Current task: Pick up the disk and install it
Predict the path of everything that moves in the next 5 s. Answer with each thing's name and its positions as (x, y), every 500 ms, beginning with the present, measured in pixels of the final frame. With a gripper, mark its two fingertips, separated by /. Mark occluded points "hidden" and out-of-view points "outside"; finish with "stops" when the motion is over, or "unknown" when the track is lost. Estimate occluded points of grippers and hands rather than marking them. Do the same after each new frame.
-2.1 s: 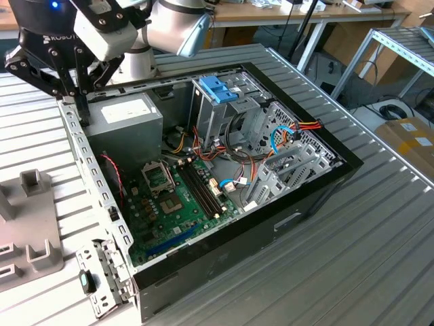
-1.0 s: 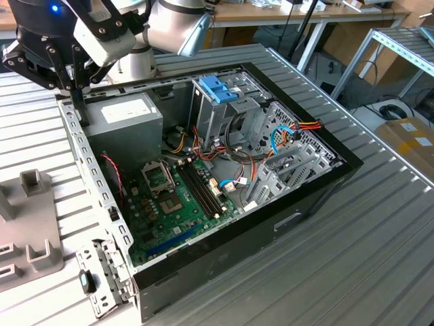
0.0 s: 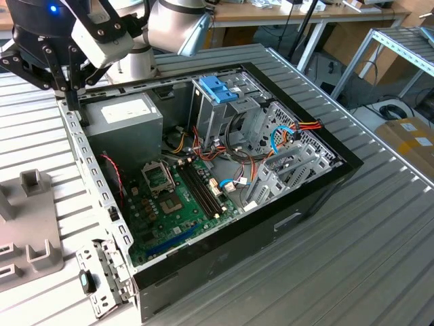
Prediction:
gripper: (77, 111)/(76, 111) (76, 111)/(76, 111) (75, 111)/(75, 111) (74, 111)/(74, 111) (73, 112)/(72, 112) (72, 112)/(71, 112) (71, 112)/(70, 112) (70, 112)/(69, 112) (69, 112)/(68, 113) (65, 113)/(65, 113) (60, 114)/(59, 114)

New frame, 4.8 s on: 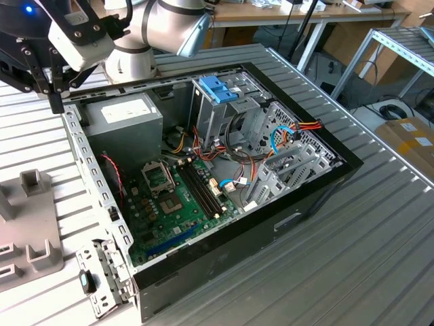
gripper: (63, 114)/(63, 114) (59, 115)/(59, 115) (54, 116)/(54, 116) (52, 117)/(52, 117) (51, 117)/(51, 117) (50, 117)/(49, 117) (48, 117)/(47, 118) (47, 118)/(46, 118) (46, 118)/(45, 118) (44, 118)/(44, 118) (42, 119)/(41, 119)

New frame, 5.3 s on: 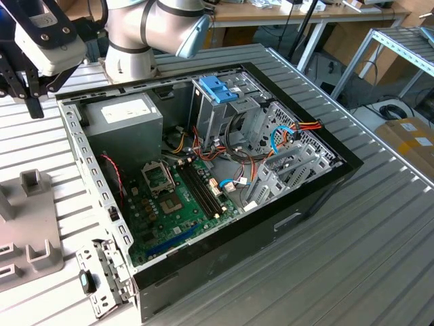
gripper: (41, 119)/(40, 119) (39, 119)/(38, 119) (37, 120)/(37, 120) (36, 120)/(35, 120) (34, 120)/(34, 120) (33, 120)/(33, 121) (32, 121)/(32, 121) (31, 121)/(30, 121) stops

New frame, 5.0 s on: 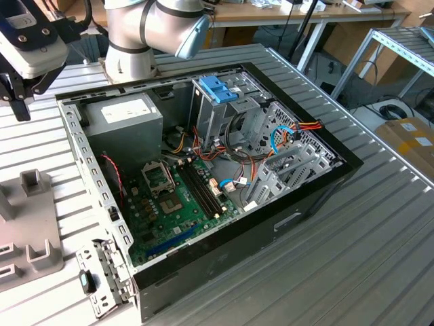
gripper: (28, 122)/(27, 122) (27, 122)/(26, 122) (26, 122)/(25, 122) (25, 122)/(24, 122) (24, 122)/(24, 123) (23, 123)/(23, 123) (22, 123)/(22, 123) (22, 123)/(22, 123) (22, 123)/(21, 123) (18, 124)/(17, 124) (17, 124)/(16, 124)

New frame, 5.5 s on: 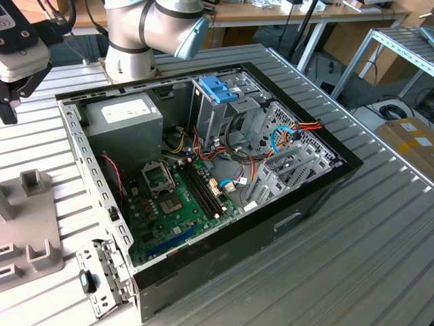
gripper: (15, 125)/(14, 125) (13, 125)/(13, 125) (12, 126)/(11, 126) (11, 126)/(10, 126) (9, 126)/(9, 126) (8, 126)/(7, 127) (6, 127)/(6, 127) (5, 127)/(5, 127) (3, 128)/(2, 128) stops

